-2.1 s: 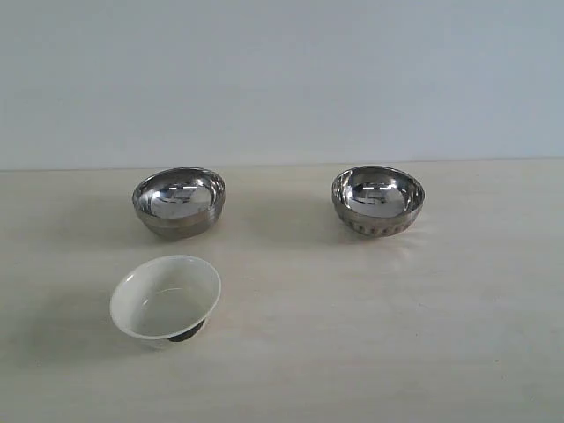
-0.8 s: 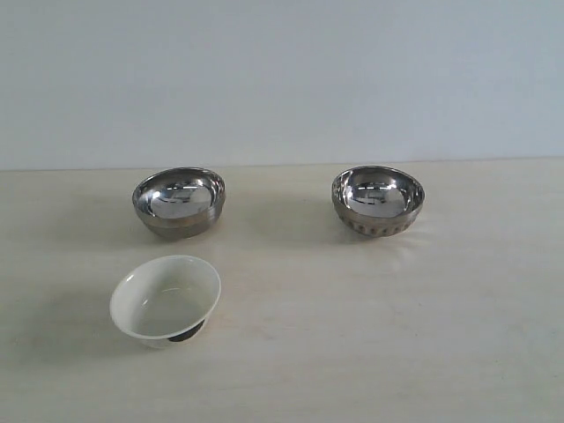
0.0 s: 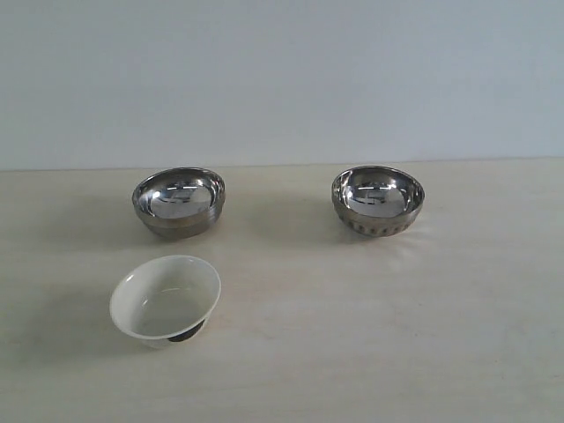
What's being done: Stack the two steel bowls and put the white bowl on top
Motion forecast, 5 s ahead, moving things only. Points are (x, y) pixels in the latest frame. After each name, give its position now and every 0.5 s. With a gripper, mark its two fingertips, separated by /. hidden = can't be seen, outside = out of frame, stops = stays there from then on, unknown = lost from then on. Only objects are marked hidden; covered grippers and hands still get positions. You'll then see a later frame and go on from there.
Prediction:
smooth steel bowl: (179, 203) (179, 203) (179, 203) (179, 203) (179, 203) (179, 203) (181, 206) (180, 204) (176, 177) (164, 154) (158, 195)
robot's left gripper: outside outside outside (79, 137)/(111, 124) (112, 170)/(146, 156) (122, 205)/(155, 193) (142, 209)/(160, 204) (149, 209)/(151, 208) (147, 175)/(149, 174) (127, 144)/(130, 143) (103, 184)/(106, 183)

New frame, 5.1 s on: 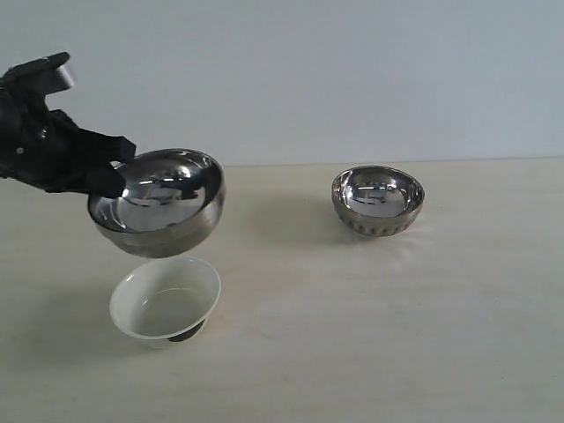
smooth steel bowl: (157, 204) (263, 248) (266, 266) (269, 281) (269, 284) (269, 296) stops
white bowl: (166, 301) (166, 301) (164, 302) (163, 302) (162, 302) (153, 305) (145, 307) (139, 308) stops
robot's left gripper: (119, 192)/(123, 192) (225, 227)/(228, 227) (231, 258)/(235, 259) (233, 263)/(236, 264) (233, 263)/(236, 263) (234, 278)/(237, 278) (234, 280)/(237, 280) (226, 275)/(258, 277) (219, 220)/(252, 223) (166, 181)/(171, 181) (104, 239)/(108, 240)

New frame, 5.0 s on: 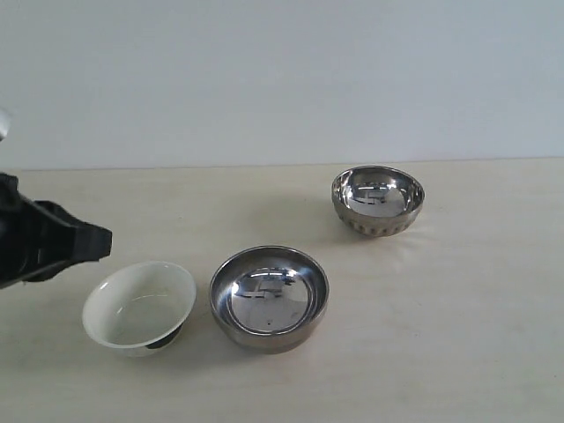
robot's left gripper: (104, 239)/(108, 240) (83, 309)/(86, 309) (81, 306)/(85, 306) (82, 305)/(86, 305) (85, 307)/(88, 308) (86, 312)/(89, 312) (88, 319)/(91, 319) (83, 315)/(86, 316) (82, 314)/(86, 315) stops
robot's right gripper: outside outside outside outside outside (556, 63)/(556, 63) (453, 139)/(488, 146) (393, 180)/(424, 185) (392, 202)/(422, 207) (406, 205)/(406, 205) (413, 185)/(413, 185)

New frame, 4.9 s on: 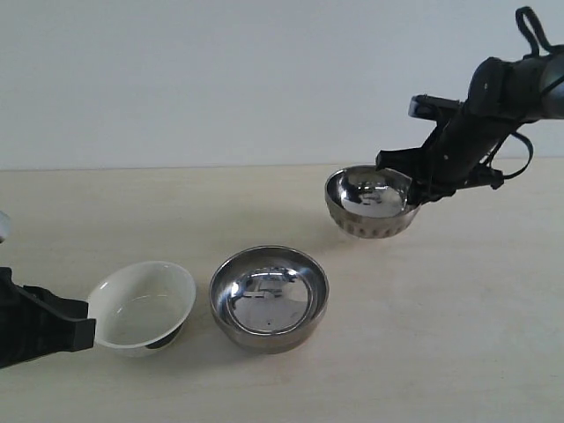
smooth steel bowl: (269, 300) (269, 300) (269, 300) (269, 300) (269, 300) (268, 304) (268, 303) (267, 314) (268, 314) (270, 314) (273, 315)
dimpled steel bowl: (373, 202) (414, 183) (287, 248) (265, 263) (265, 283) (266, 291) (266, 292) (266, 294) (267, 297) stops
robot's left gripper: (81, 313)/(84, 313) (78, 309)/(82, 309) (84, 318)/(88, 319) (85, 320)/(89, 320) (85, 320)/(89, 320) (88, 324)/(91, 325) stops
robot's right gripper: (409, 201)/(410, 201) (462, 174)/(462, 174) (340, 229)/(340, 229) (314, 249)/(315, 249) (313, 269)/(314, 269) (307, 265)/(316, 265) (302, 271)/(324, 270) (315, 275)/(316, 275) (304, 276)/(326, 275) (314, 281)/(341, 278) (327, 278)/(328, 278)

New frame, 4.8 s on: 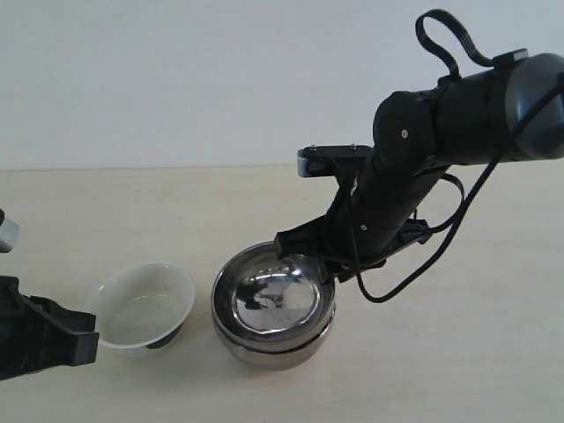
robot's left gripper: (88, 325)/(92, 325) (88, 325)/(92, 325) (88, 325)/(92, 325) (88, 325)/(92, 325) (89, 328)/(93, 328) (87, 323)/(91, 323) (91, 257)/(95, 257) (53, 278)/(93, 271) (47, 289)/(91, 282) (62, 327)/(104, 320) (82, 313)/(109, 308)
robot's right gripper: (319, 279)/(335, 277) (323, 277)/(324, 277) (311, 279)/(322, 278) (306, 266)/(340, 262) (327, 270)/(327, 270) (323, 256)/(323, 256) (349, 228)/(349, 228) (395, 213)/(395, 213) (398, 218)/(398, 218) (401, 245)/(401, 245) (396, 247)/(396, 247)

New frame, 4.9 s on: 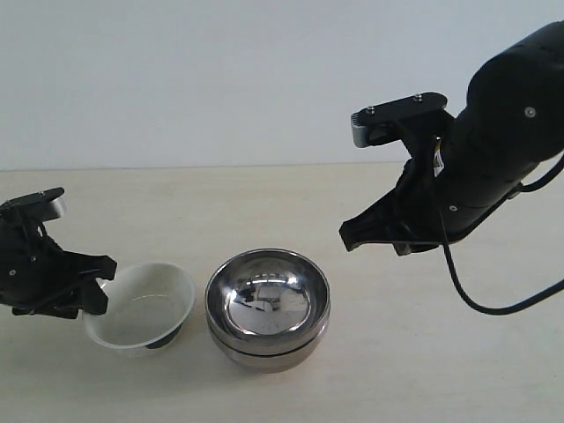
white bowl: (139, 308) (134, 305) (137, 262) (183, 245) (227, 259) (252, 272) (265, 288) (264, 297) stops
robot's left gripper: (79, 314)/(108, 309) (96, 311)/(103, 310) (94, 232)/(97, 231) (151, 232)/(154, 232) (219, 241)/(222, 241) (228, 260)/(231, 260) (228, 267)/(231, 267) (214, 270)/(247, 266) (225, 253)/(228, 252) (222, 280)/(225, 280) (214, 231)/(217, 231)
robot's right gripper: (398, 246)/(398, 246) (388, 246)/(388, 246) (389, 245)/(389, 245) (457, 116)/(457, 116) (493, 126)/(493, 126) (491, 128)/(491, 128) (488, 127)/(488, 127) (484, 134)/(484, 134) stops

